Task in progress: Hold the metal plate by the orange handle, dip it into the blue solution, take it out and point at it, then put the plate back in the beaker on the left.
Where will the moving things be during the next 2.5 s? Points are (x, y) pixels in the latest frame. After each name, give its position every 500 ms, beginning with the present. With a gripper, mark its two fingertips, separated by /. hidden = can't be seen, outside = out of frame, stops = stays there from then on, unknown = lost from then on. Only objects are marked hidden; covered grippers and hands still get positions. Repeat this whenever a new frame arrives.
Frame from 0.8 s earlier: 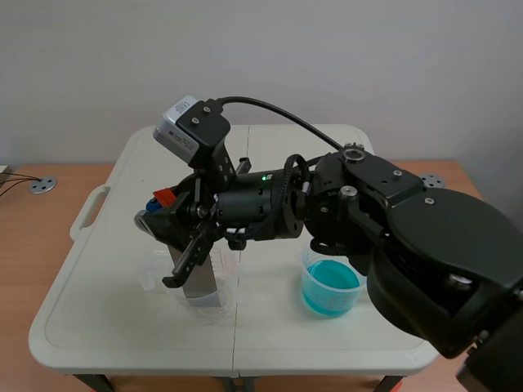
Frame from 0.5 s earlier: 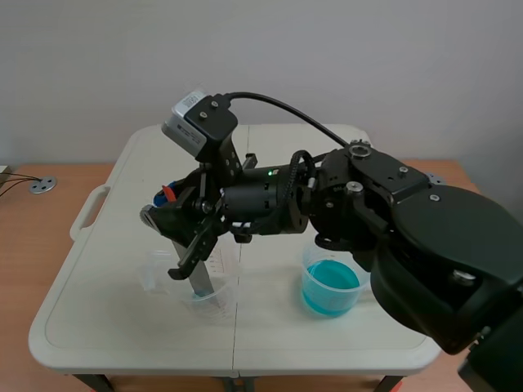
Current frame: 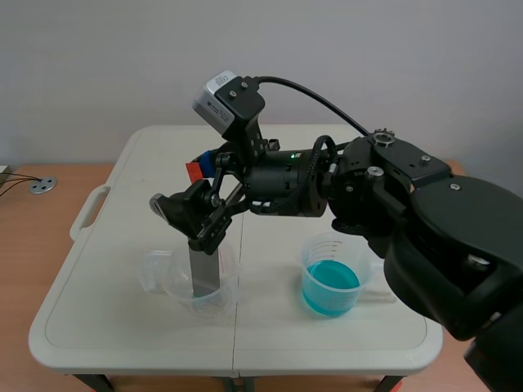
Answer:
metal plate with orange handle: (203, 245) (211, 252) stops
robot's left gripper: outside outside outside outside/(76, 270) (20, 131)/(110, 190) (79, 147)/(162, 208)
robot's right gripper: (160, 199)/(196, 169) (182, 172)/(237, 139) (225, 163)/(286, 120) (319, 187)/(383, 142) (381, 235)/(451, 189) (415, 273)/(489, 223)

